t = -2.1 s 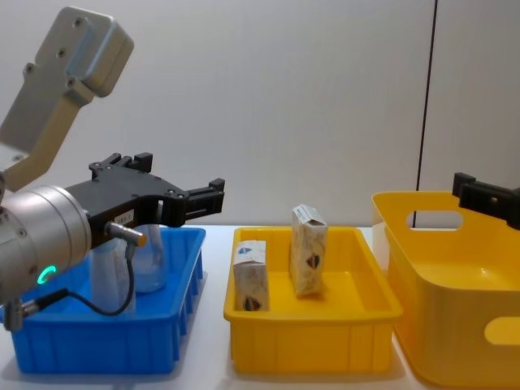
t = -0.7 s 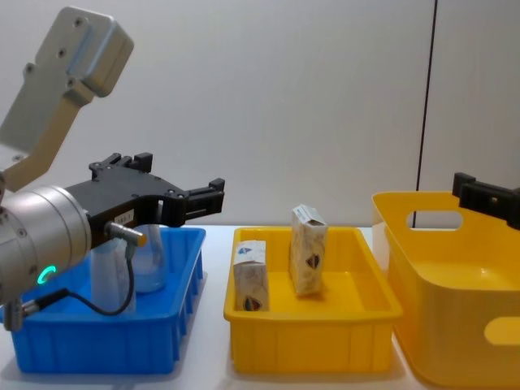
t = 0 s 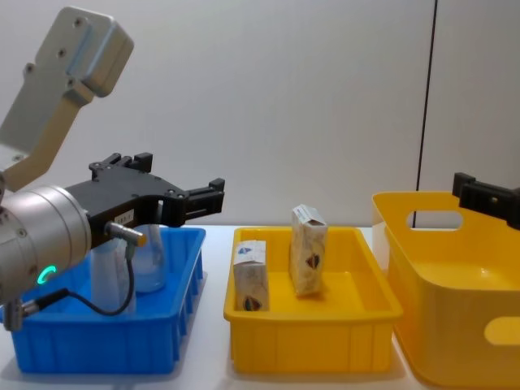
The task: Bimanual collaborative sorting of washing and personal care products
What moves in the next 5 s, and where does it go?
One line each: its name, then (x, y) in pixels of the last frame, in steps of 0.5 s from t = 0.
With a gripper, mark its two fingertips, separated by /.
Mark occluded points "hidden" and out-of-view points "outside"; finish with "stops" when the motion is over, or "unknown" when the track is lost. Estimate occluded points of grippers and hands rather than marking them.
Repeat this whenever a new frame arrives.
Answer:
white and light blue cleanser tube: (112, 256) (112, 256) (112, 256) (112, 256) (112, 256) (113, 256) (113, 256) (106, 248) (115, 216) (149, 145) (197, 91)
left gripper: (145, 161)/(218, 188) (140, 151)/(212, 177) (105, 153)/(179, 176) (84, 162)/(158, 181) (83, 184)/(155, 198) (85, 203)/(149, 212) (94, 210)/(133, 215) (100, 208)/(118, 209) (109, 172)/(128, 174) (140, 98)/(158, 100) (188, 38)/(204, 39)

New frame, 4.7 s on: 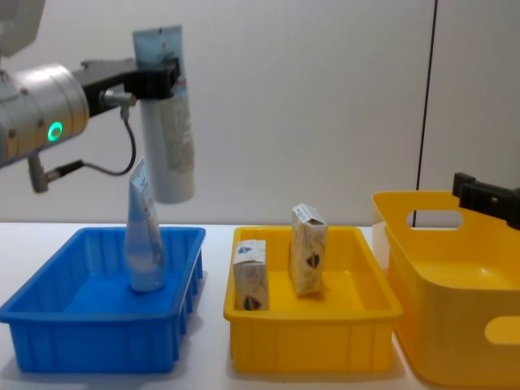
white and light blue cleanser tube: (165, 114) (218, 76) (279, 63) (306, 57) (313, 55) (316, 54) stops
left gripper: (156, 66)/(173, 67) (209, 19)/(224, 20) (271, 0)/(287, 0) (296, 0)/(312, 0) (302, 0)/(319, 0) stops
right gripper: (457, 184)/(518, 167) (457, 184)/(518, 167) (457, 184)/(518, 167) (455, 183)/(518, 166) (423, 172)/(490, 155) (385, 150)/(450, 128) (363, 127)/(424, 99) (357, 115)/(414, 83) (344, 116)/(395, 85) (326, 113)/(373, 82) (309, 106)/(352, 78)

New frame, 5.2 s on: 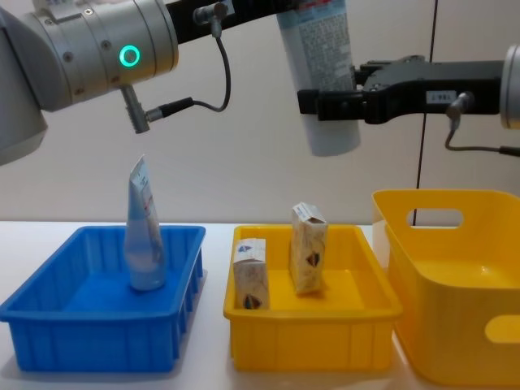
white and light blue cleanser tube: (318, 54) (313, 54) (315, 52) (329, 47) (373, 45) (442, 61) (496, 90) (513, 141) (483, 216) (450, 274) (440, 274)
left gripper: (306, 0)/(323, 0) (306, 0)/(323, 0) (293, 0)/(325, 0) (271, 0)/(327, 0) stops
right gripper: (301, 102)/(343, 76) (299, 97)/(330, 78) (303, 91)/(324, 78) (318, 85)/(338, 73) (361, 83)/(382, 71) (429, 98)/(449, 87) (482, 127)/(503, 115) (500, 173)/(518, 161) (486, 186)/(518, 169) (476, 185)/(518, 171) (468, 175)/(518, 164)

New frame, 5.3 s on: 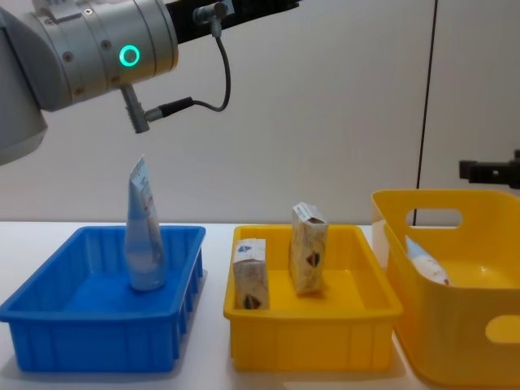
right gripper: (463, 170)/(518, 159) (425, 162)/(480, 152) (386, 155)/(442, 144) (349, 170)/(405, 159) (315, 191)/(371, 181) (287, 213)/(346, 202) (264, 231)/(324, 219) (253, 244)/(314, 229) (248, 253)/(311, 236) (236, 256)/(299, 236) (218, 245)/(282, 226)

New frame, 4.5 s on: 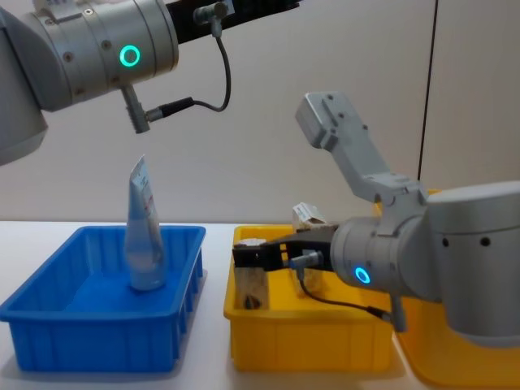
small white soap box: (251, 282) (251, 282) (251, 282) (251, 282) (251, 282) (257, 276) (267, 262) (287, 219) (321, 171) (376, 140) (439, 144)
right gripper: (236, 256)/(299, 236) (218, 245)/(282, 226) (215, 255)/(281, 237) (211, 266)/(279, 247) (219, 270)/(275, 253) (235, 262)/(274, 250) (252, 247)/(278, 238) (270, 203)/(299, 194) (303, 158)/(333, 145) (359, 125)/(390, 112) (423, 127)/(449, 115)

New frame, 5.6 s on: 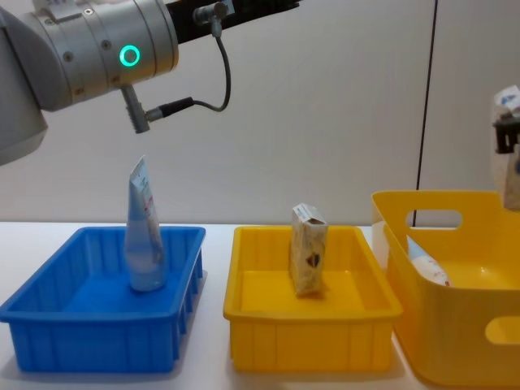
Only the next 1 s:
small white soap box: (514, 149) (518, 174) (515, 314)
right gripper: (499, 129)/(518, 119) (507, 150)/(518, 141) (490, 159)/(518, 149)

